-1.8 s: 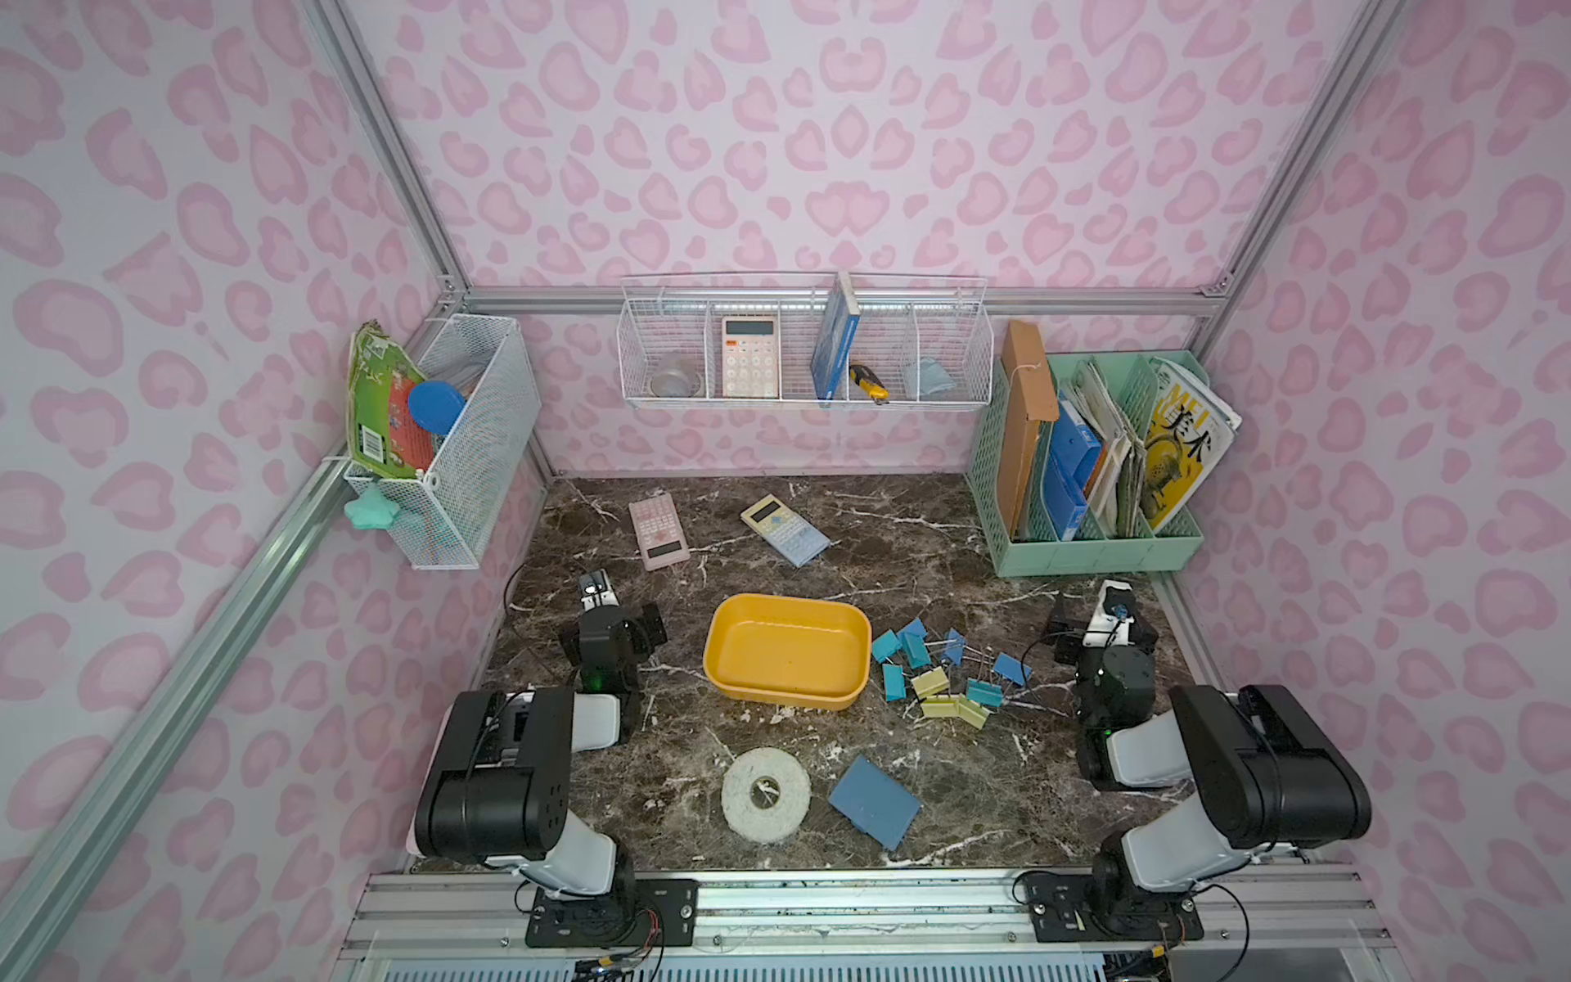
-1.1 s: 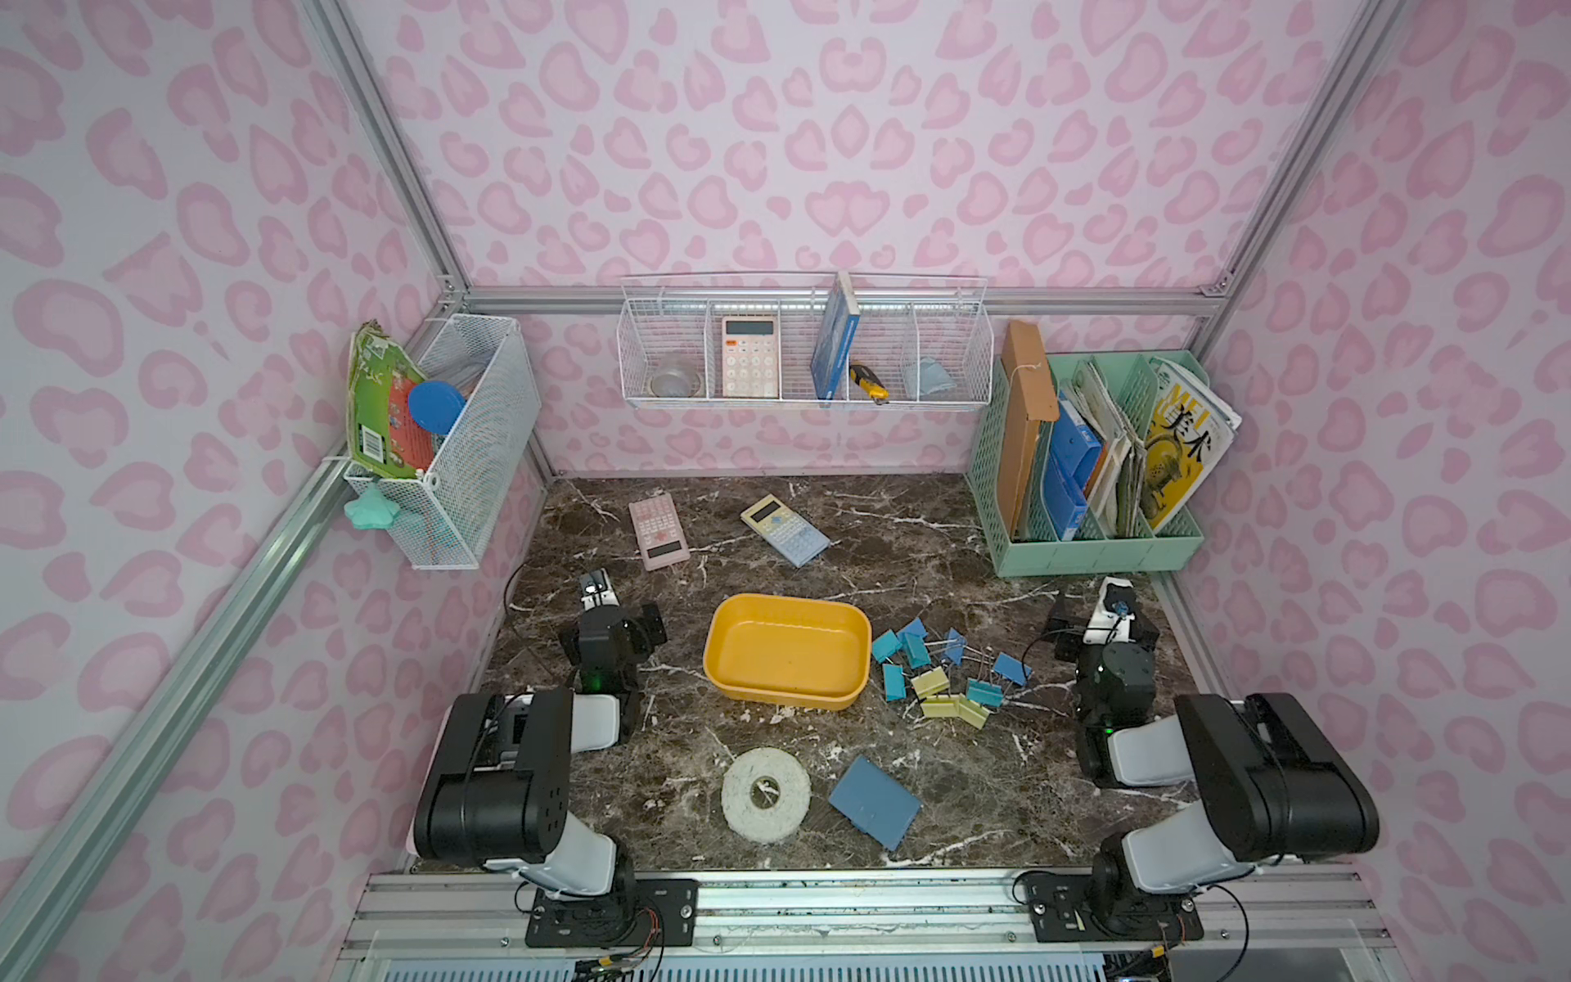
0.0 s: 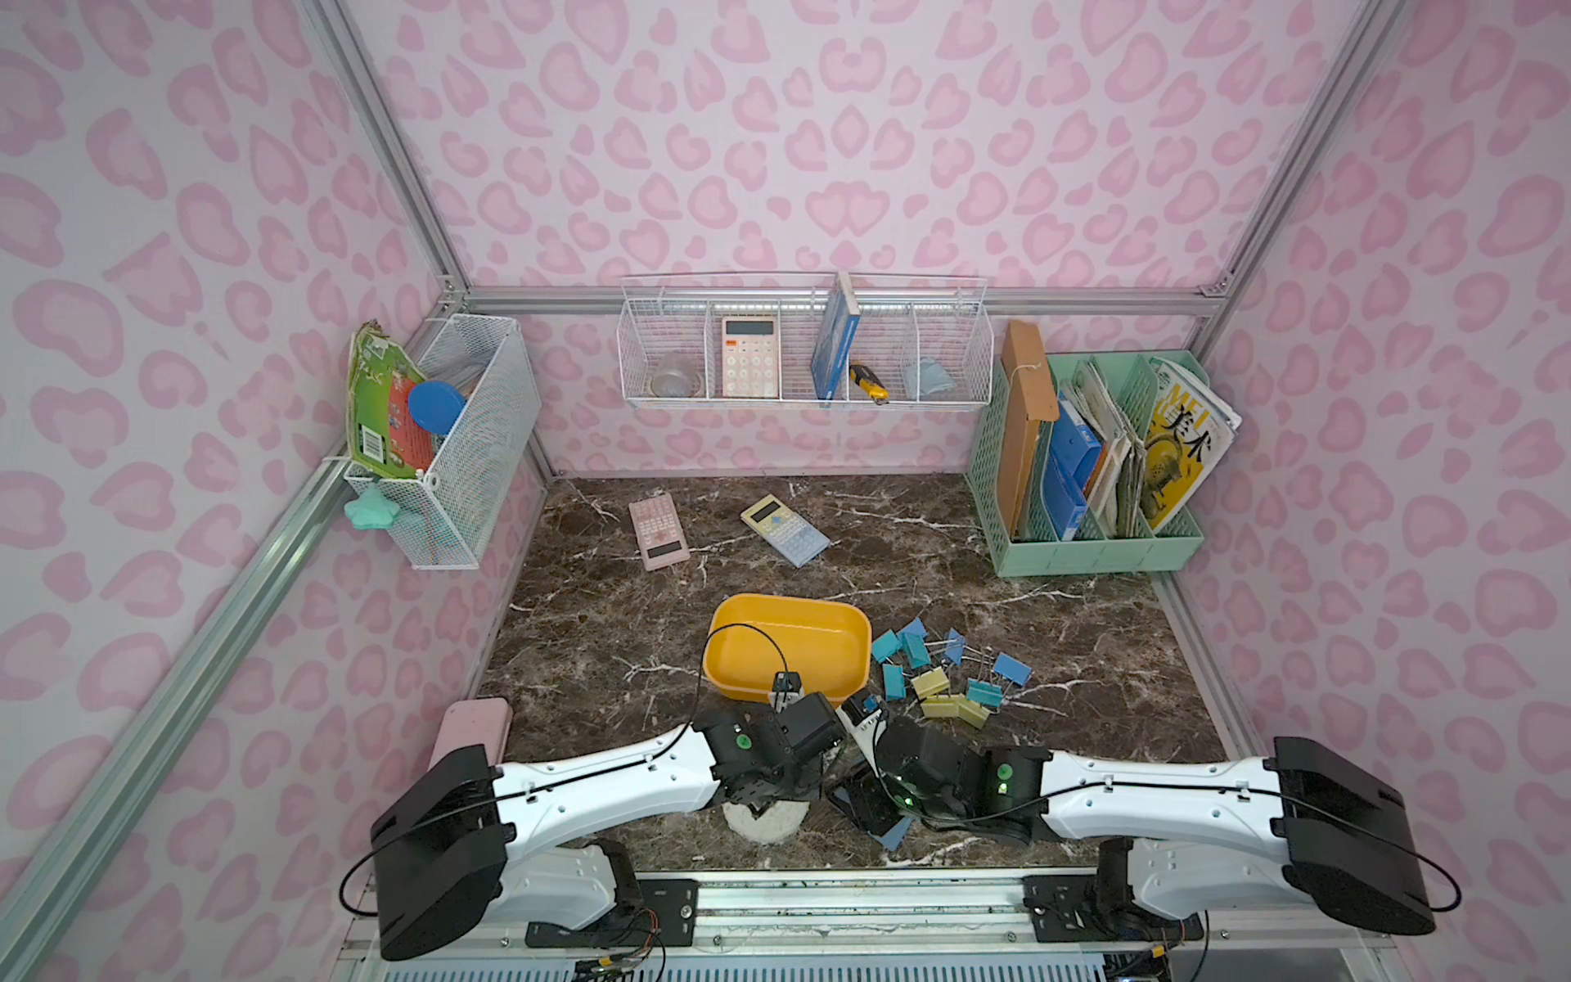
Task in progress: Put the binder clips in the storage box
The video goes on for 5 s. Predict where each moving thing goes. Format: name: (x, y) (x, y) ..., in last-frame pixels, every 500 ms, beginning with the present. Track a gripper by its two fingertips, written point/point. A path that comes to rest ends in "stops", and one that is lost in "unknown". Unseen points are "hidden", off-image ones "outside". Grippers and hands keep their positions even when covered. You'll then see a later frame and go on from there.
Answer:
white tape roll: (766, 795) (766, 795) (766, 795) (766, 795) (756, 793) (688, 763) (620, 733) (611, 710) (617, 689) stops
blue card wallet: (874, 803) (874, 803) hidden hidden hidden hidden (1041, 776) stops
robot's left gripper: (795, 771)/(811, 772) (804, 789)/(829, 789) (799, 792)/(824, 789) (794, 788)/(819, 784) (777, 782)/(798, 770) (656, 778)/(681, 755) (618, 717)/(654, 687) (667, 639)/(705, 619) (640, 661)/(687, 629) (637, 638)/(680, 600) (631, 643)/(669, 602)
robot's right gripper: (826, 792)/(851, 774) (838, 818)/(871, 800) (839, 809)/(875, 791) (867, 797)/(905, 784) (953, 764)/(1000, 768) (1020, 734)/(1066, 757) (1023, 697)/(1069, 721) (941, 694)/(985, 706) (923, 676)/(961, 680) (725, 690)/(740, 678) (630, 672)/(643, 659)

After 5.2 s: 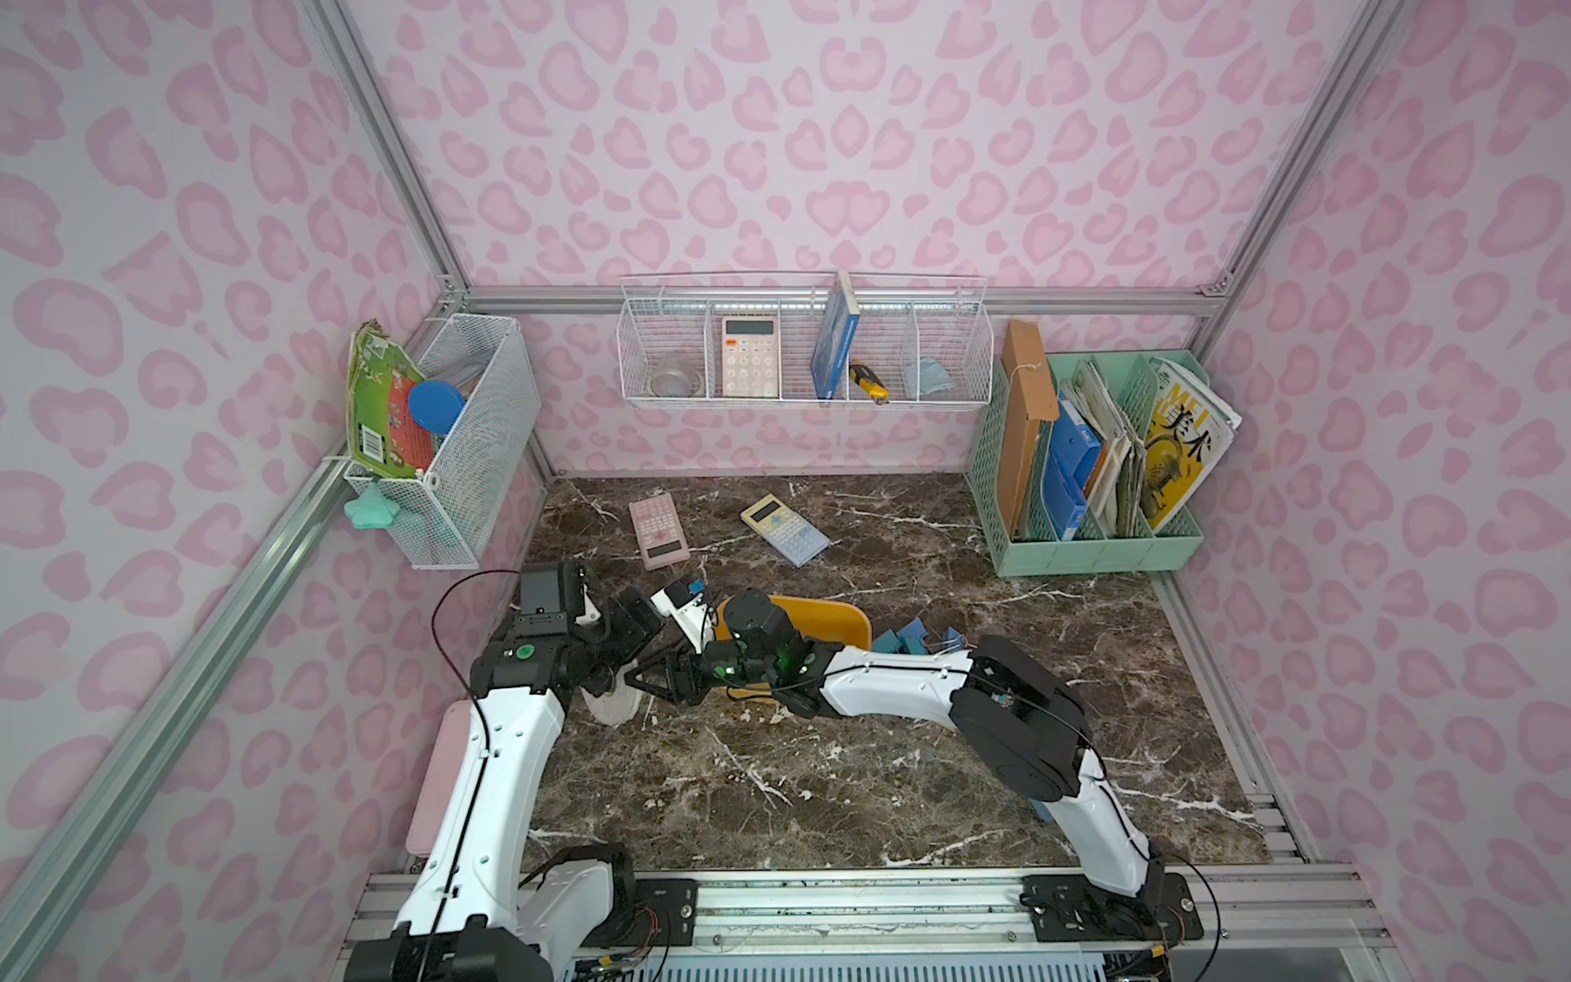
yellow storage box: (788, 651) (788, 651) (788, 651) (788, 651) (788, 651) (788, 651) (788, 652) (790, 680) (793, 739) stops
robot's left gripper: (624, 650)/(663, 608) (616, 656)/(653, 612) (580, 614)/(612, 568) (600, 617)/(632, 577) (682, 632)/(719, 606) (694, 645)/(734, 626) (712, 650)/(737, 639) (717, 697)/(738, 691) (714, 755)/(740, 749) (710, 742)/(757, 729) (712, 730)/(762, 718)
robot's right gripper: (625, 681)/(639, 669) (618, 673)/(621, 671) (597, 637)/(612, 628) (697, 619)/(730, 605) (812, 625)/(852, 616) (854, 652)/(892, 645) (846, 652)/(871, 648) (852, 677)/(864, 674) (861, 742)/(877, 737) (856, 704)/(903, 697) (971, 682)/(1023, 693)

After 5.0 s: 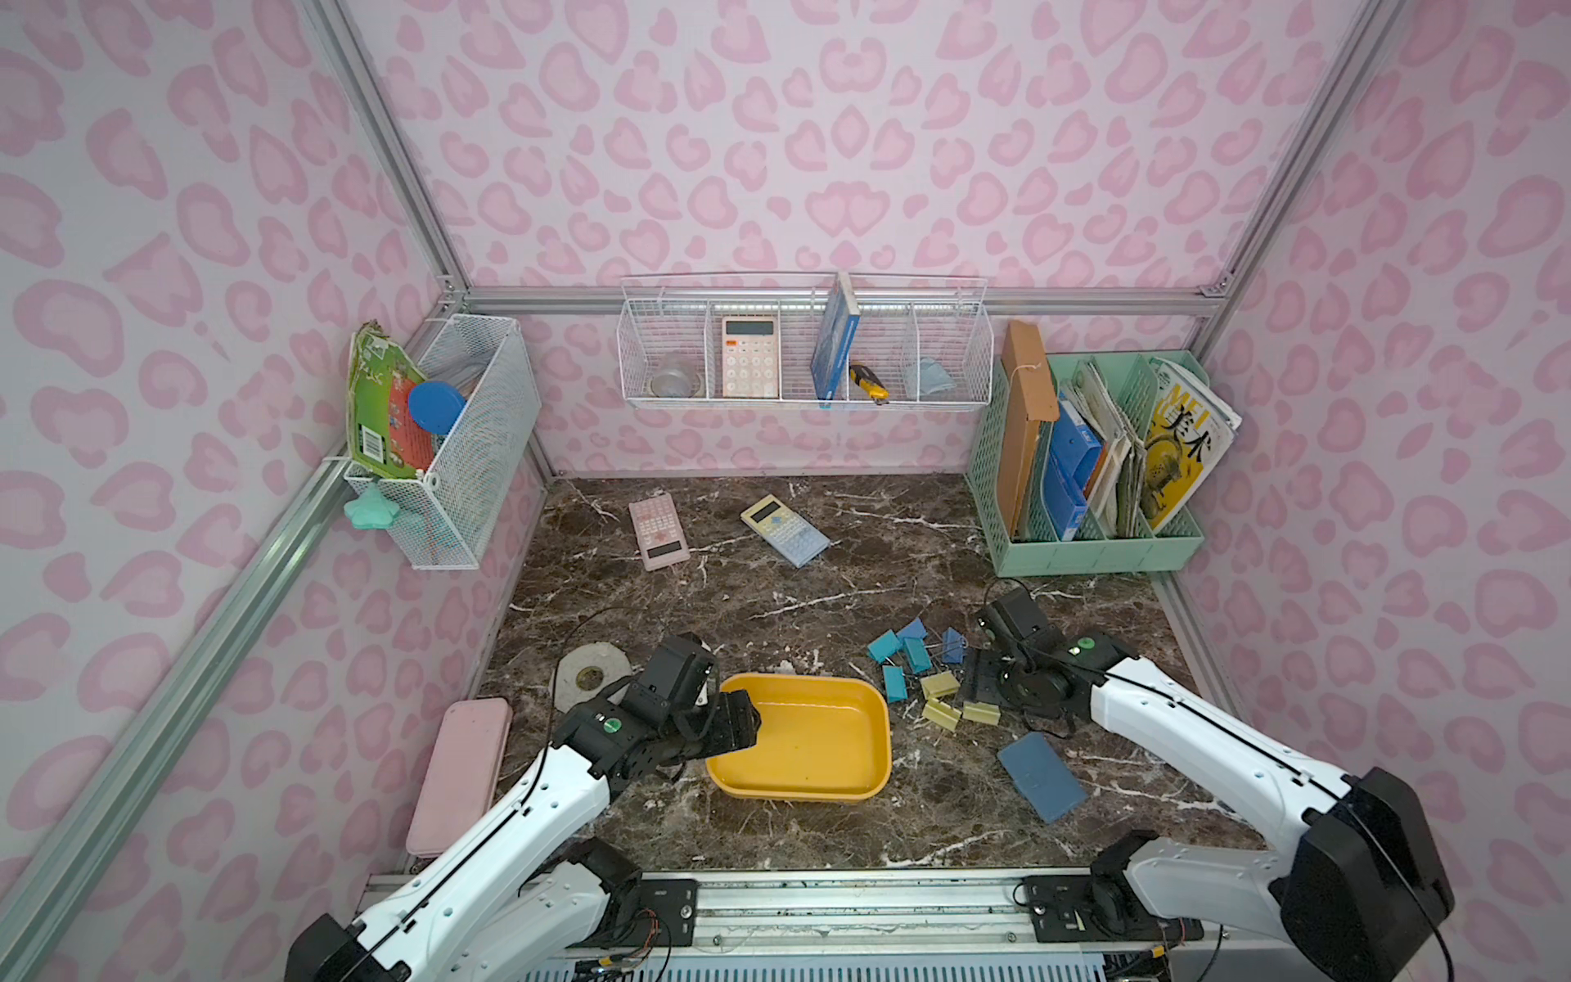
teal binder clip: hidden (989, 690) hidden hidden hidden hidden hidden (763, 759) stops
robot's left gripper: (713, 730)/(762, 718) (705, 741)/(758, 727) (702, 742)/(759, 726) (701, 742)/(758, 726) (694, 743)/(752, 726) (680, 739)/(738, 719) stops
robot's right gripper: (969, 681)/(1021, 692) (973, 683)/(1024, 694) (970, 685)/(1010, 694) (979, 676)/(1010, 683) (856, 649)/(888, 644) (759, 725)/(789, 711) (745, 765)/(775, 748) (793, 704)/(836, 691) (996, 647)/(1043, 665) stops

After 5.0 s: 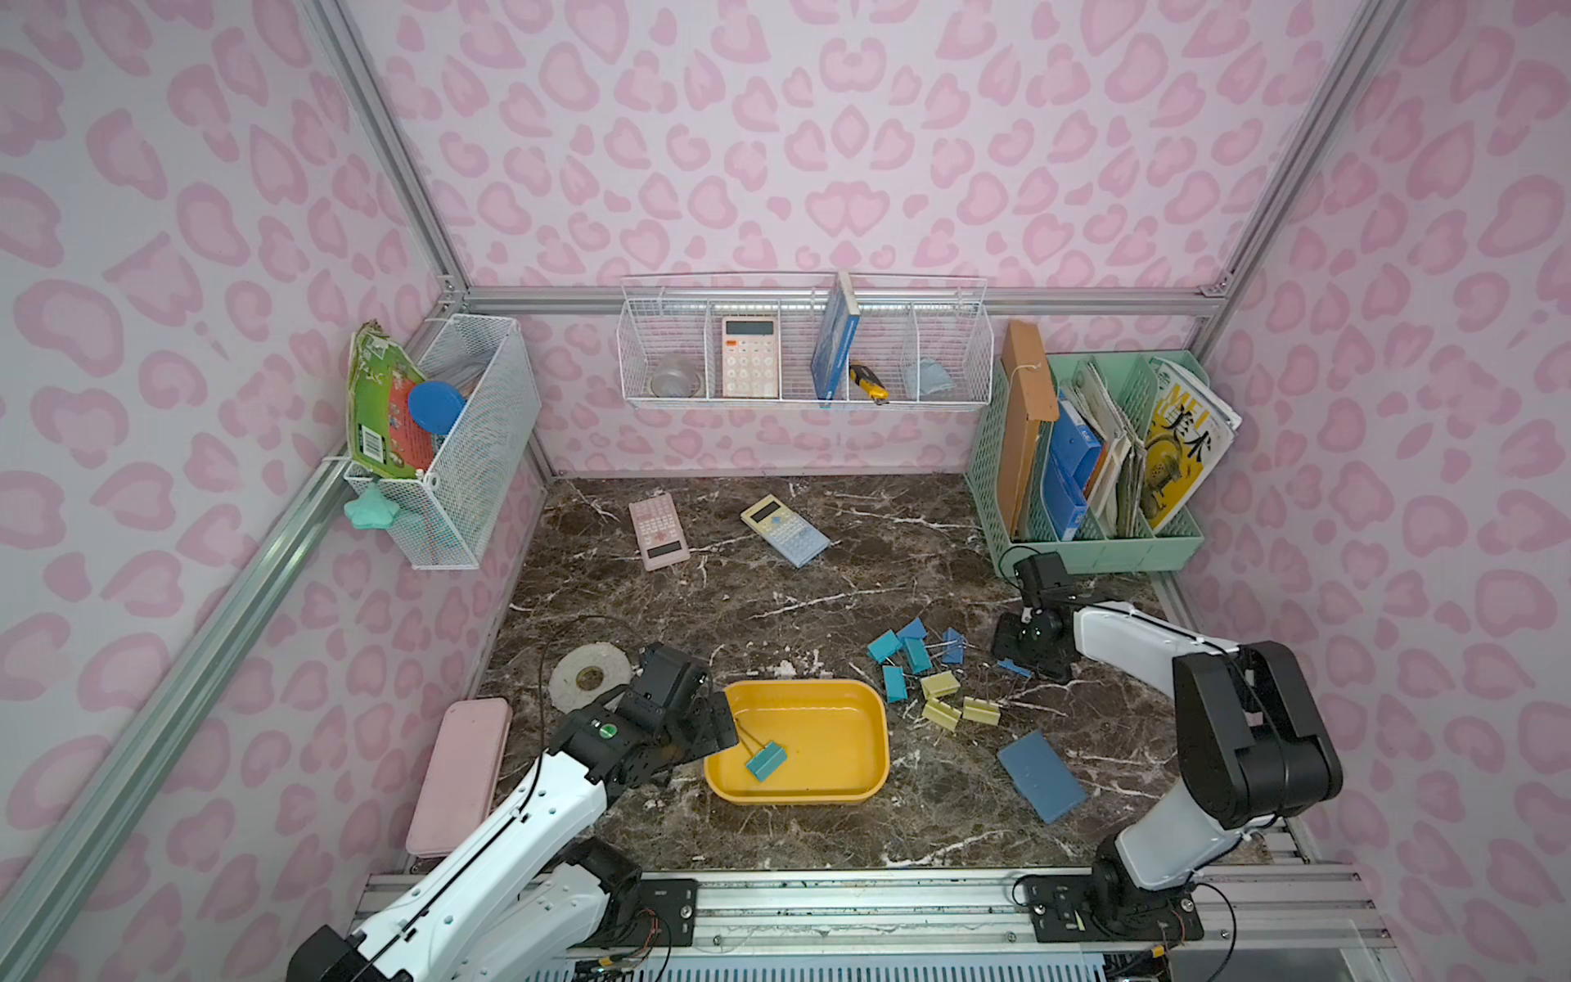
blue binder clip: (1014, 665) (1026, 653) hidden hidden hidden (813, 749) stops
robot's right gripper: (998, 648)/(1034, 660) (1010, 637)/(1039, 646) (829, 634)/(857, 624) (771, 718)/(790, 693) (793, 756)/(808, 724) (849, 641)/(889, 624) (961, 684)/(1009, 697) (960, 701)/(1005, 713) (969, 702)/(1002, 709) (934, 648)/(966, 650) (788, 695)/(818, 684)

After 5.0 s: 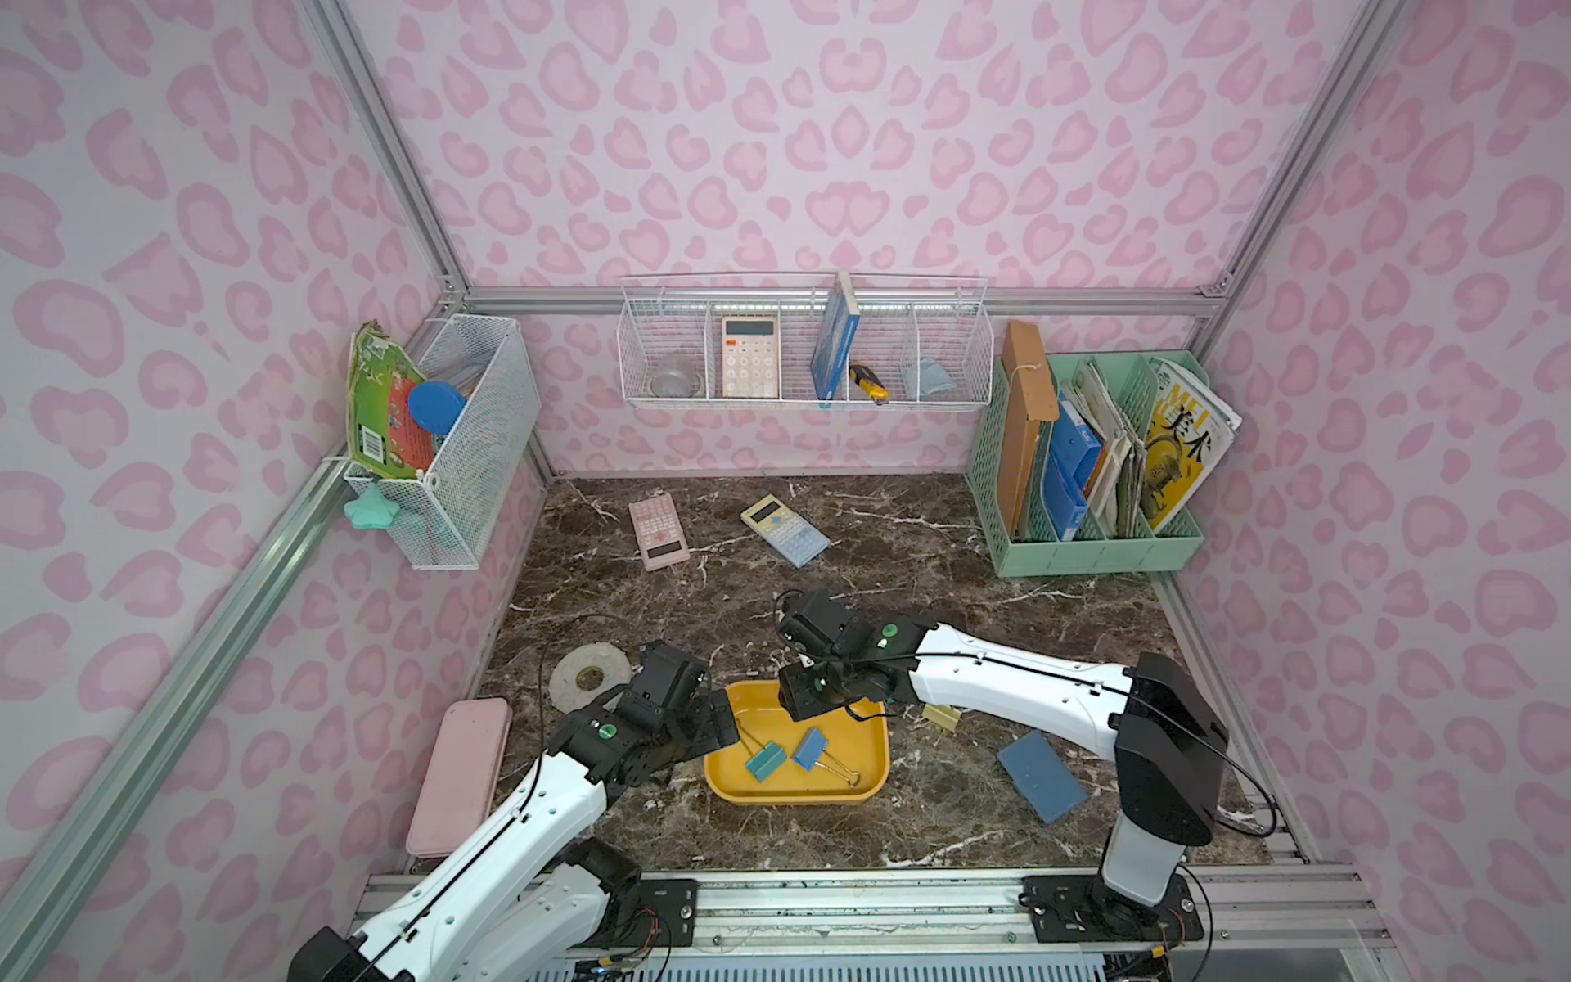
robot's right gripper: (783, 698)/(814, 688) (755, 725)/(795, 710) (874, 690)/(921, 691) (929, 705)/(975, 717) (919, 710)/(964, 721) (916, 705)/(960, 715) (919, 702)/(959, 711) (922, 706)/(957, 712) (920, 704)/(955, 709) (925, 713)/(960, 717) (917, 695)/(954, 698)

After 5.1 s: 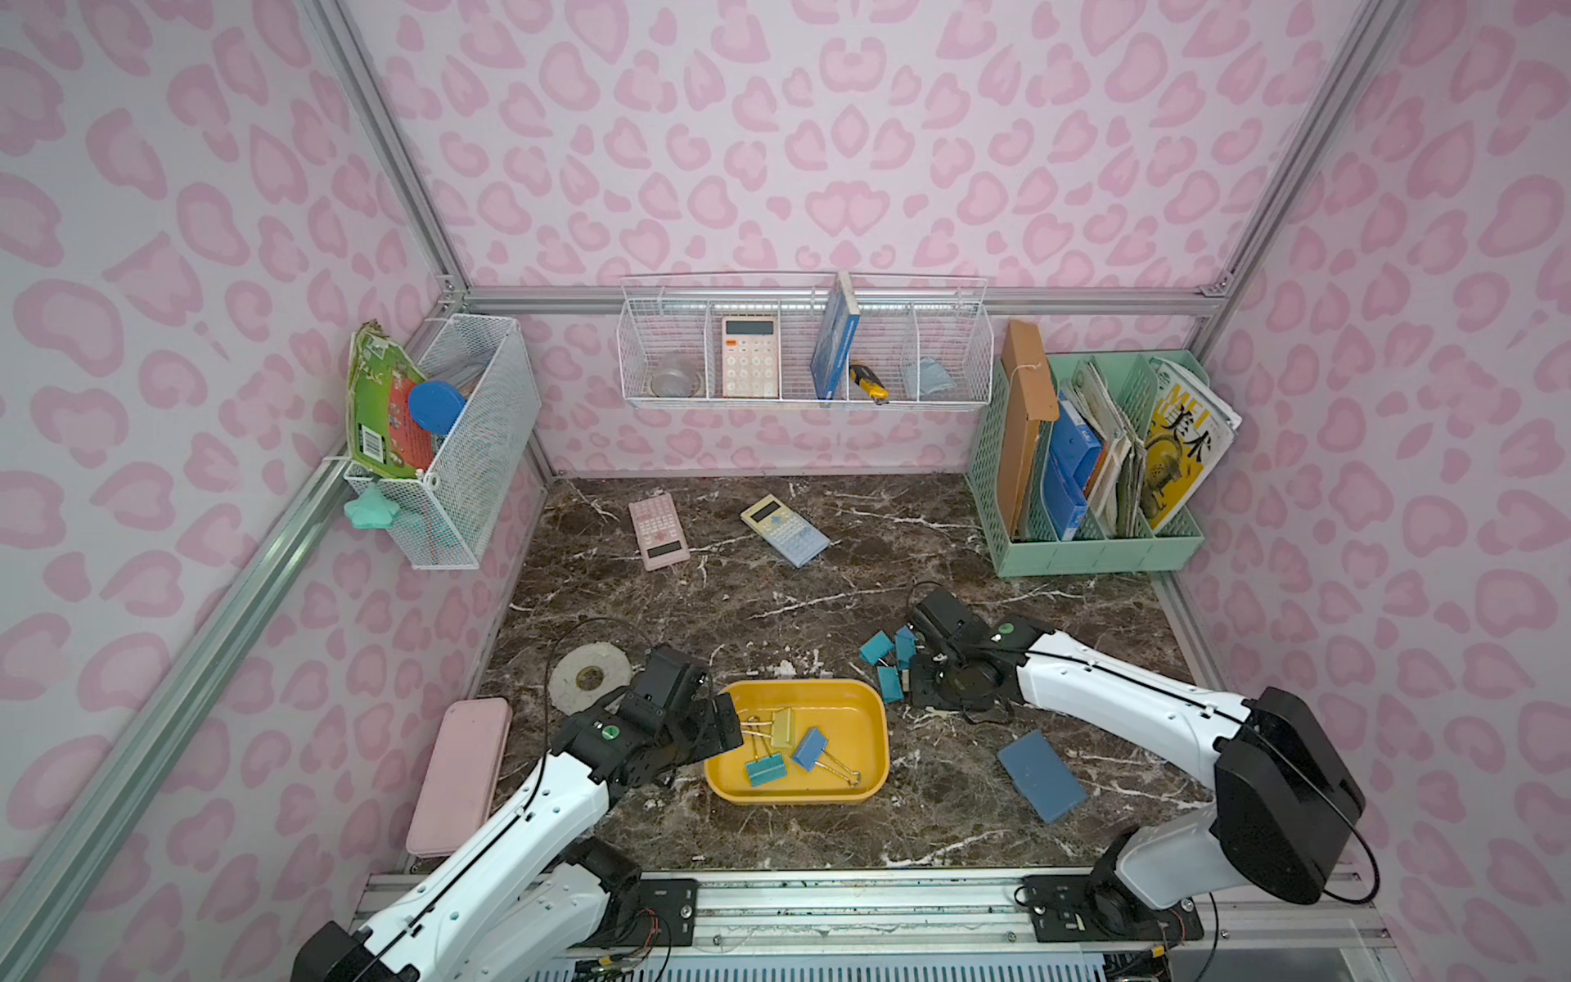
robot's right gripper: (912, 691)/(948, 693) (825, 688)/(861, 683) (787, 744)/(828, 734) (845, 691)/(895, 690) (924, 697)/(975, 697) (914, 694)/(960, 691) (917, 697)/(956, 695) (920, 683)/(949, 681) (834, 699)/(863, 690) (779, 756)/(812, 743) (832, 678)/(875, 674)

